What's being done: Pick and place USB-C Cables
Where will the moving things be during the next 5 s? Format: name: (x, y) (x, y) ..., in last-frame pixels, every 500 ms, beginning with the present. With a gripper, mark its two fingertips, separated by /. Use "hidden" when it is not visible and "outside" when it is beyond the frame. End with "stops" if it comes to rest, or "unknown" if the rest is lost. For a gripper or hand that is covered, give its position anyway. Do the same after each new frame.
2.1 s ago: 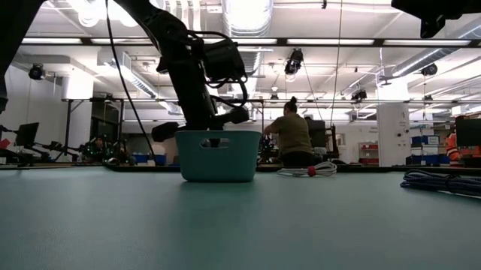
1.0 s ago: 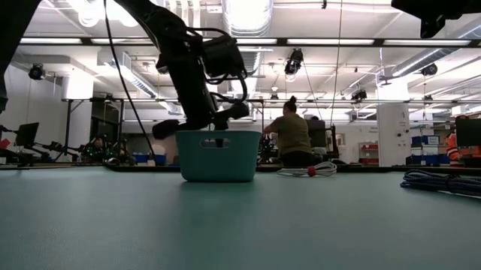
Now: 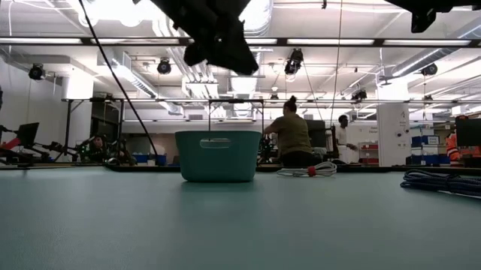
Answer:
left gripper: (249, 75)/(258, 69) (256, 45)/(263, 37) (261, 36)/(266, 30) (232, 22)/(236, 14) (222, 11)/(225, 5) (222, 13)/(225, 7) stops
right gripper: (382, 0)/(384, 0) (364, 15)/(366, 9) (346, 49)/(345, 44) (338, 66)/(336, 62) (324, 69)/(322, 64) (309, 88)/(306, 84) (310, 114)/(307, 111) (315, 142)/(311, 139) (318, 157)/(313, 155) (320, 171)/(316, 167) (322, 177)/(318, 174)

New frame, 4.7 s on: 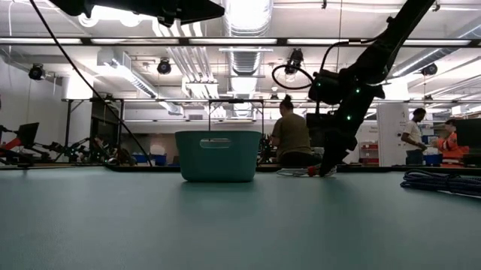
white coiled cable with red strap: (307, 170) (307, 170) (309, 171) (305, 155) (297, 113) (290, 89) (284, 65) (279, 51) (278, 51) (276, 48) (276, 47)
left gripper: (222, 16)/(225, 10) (222, 16)/(225, 10) (222, 16)/(225, 10) (222, 16)/(225, 10) (222, 16)/(225, 10) (224, 18)/(228, 11) (226, 20)/(230, 11) (235, 25)/(240, 15) (252, 33)/(259, 23) (264, 43)/(274, 30) (269, 51)/(283, 37)
right gripper: (322, 177)/(317, 173) (322, 177)/(318, 174) (322, 177)/(319, 175) (316, 162)/(314, 159) (305, 120)/(303, 117) (296, 100)/(294, 96) (286, 79)/(284, 75) (279, 67)/(278, 62) (277, 66)/(276, 62) (275, 63)/(274, 58) (274, 61)/(273, 56)

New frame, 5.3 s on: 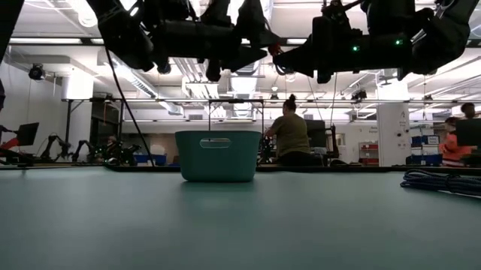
white coiled cable with red strap: (275, 49) (275, 49) (275, 52) (271, 57) (252, 72) (236, 85) (231, 89) (224, 107) (221, 127) (221, 139) (219, 146)
left gripper: (268, 54)/(283, 40) (271, 50)/(277, 43) (271, 53)/(277, 47) (268, 58)/(273, 53) (250, 73)/(255, 68) (235, 85)/(240, 81) (229, 87)/(235, 87) (221, 105)/(227, 105) (219, 127)/(225, 126) (219, 140)/(225, 139) (218, 147)/(225, 146)
right gripper: (274, 62)/(272, 58) (274, 63)/(272, 59) (273, 63)/(273, 58) (278, 63)/(279, 57) (306, 64)/(305, 57) (330, 66)/(328, 60) (337, 76)/(335, 70) stops

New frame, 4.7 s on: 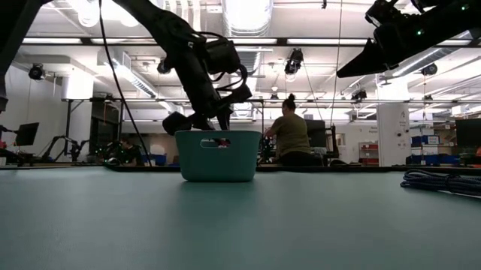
left gripper: (219, 144)/(225, 143) (218, 149)/(224, 148) (217, 151)/(225, 149) (215, 153)/(226, 150) (214, 153)/(227, 150) (212, 152)/(228, 148) (222, 135)/(238, 130) (249, 95)/(258, 88) (268, 58)/(272, 49) (270, 34)/(274, 24) (260, 34)/(262, 24)
right gripper: (338, 77)/(336, 72) (338, 77)/(336, 72) (338, 77)/(336, 72) (338, 77)/(336, 72) (338, 77)/(336, 72) (338, 77)/(336, 72) (338, 77)/(335, 71) (337, 75)/(334, 70) (335, 82)/(333, 74) (337, 99)/(334, 87) (369, 116)/(364, 99)

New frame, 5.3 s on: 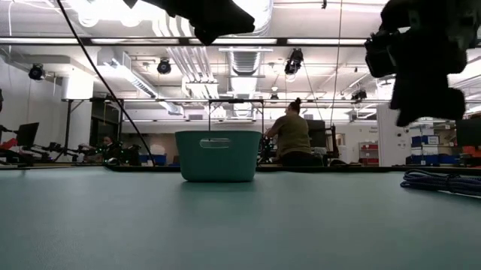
dark blue bundled cable: (446, 183) (446, 183) (446, 183) (446, 183) (444, 183) (434, 178) (427, 154) (401, 117) (358, 92) (327, 70) (315, 43)
left gripper: (253, 31)/(255, 20) (250, 38)/(252, 29) (248, 41)/(251, 31) (248, 42)/(251, 32) (248, 43)/(250, 33) (248, 43)/(250, 34) (248, 43)/(250, 34) (248, 42)/(251, 33) (253, 33)/(256, 22) (255, 28)/(258, 17) (259, 19)/(261, 7)
right gripper: (398, 126)/(391, 108) (437, 143)/(422, 139) (452, 166)/(439, 160) (453, 184)/(444, 176) (451, 195)/(445, 187) (447, 189)/(443, 184) (424, 160)/(421, 155) (381, 113)/(377, 108) (347, 87)/(345, 81) (318, 66)/(318, 59) (308, 38)/(308, 31)

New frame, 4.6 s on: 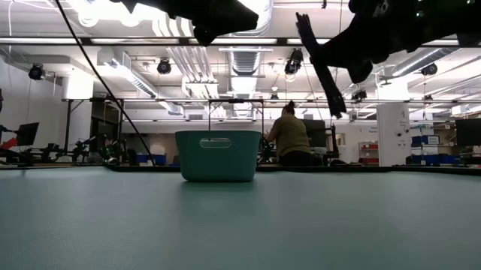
dark blue bundled cable: (321, 66) (313, 37) (322, 23) (331, 14) (331, 10) (331, 10) (331, 11) (330, 15) (330, 17) (314, 44) (284, 61)
left gripper: (256, 28)/(259, 16) (259, 17)/(262, 5) (247, 7)/(248, 1) (242, 0)/(243, 0) (272, 0)/(274, 0) (312, 12)/(317, 2) (328, 19)/(333, 2) (340, 31)/(344, 11) (343, 32)/(344, 22) (323, 58)/(325, 52) (289, 74)/(292, 69)
right gripper: (313, 62)/(313, 55) (307, 32)/(307, 25) (316, 15)/(317, 9) (326, 4)/(328, 0) (326, 1)/(328, 0) (327, 1)/(328, 0) (327, 2)/(328, 0) (326, 4)/(328, 0) (323, 9)/(326, 1) (329, 19)/(332, 7) (332, 26)/(335, 14)

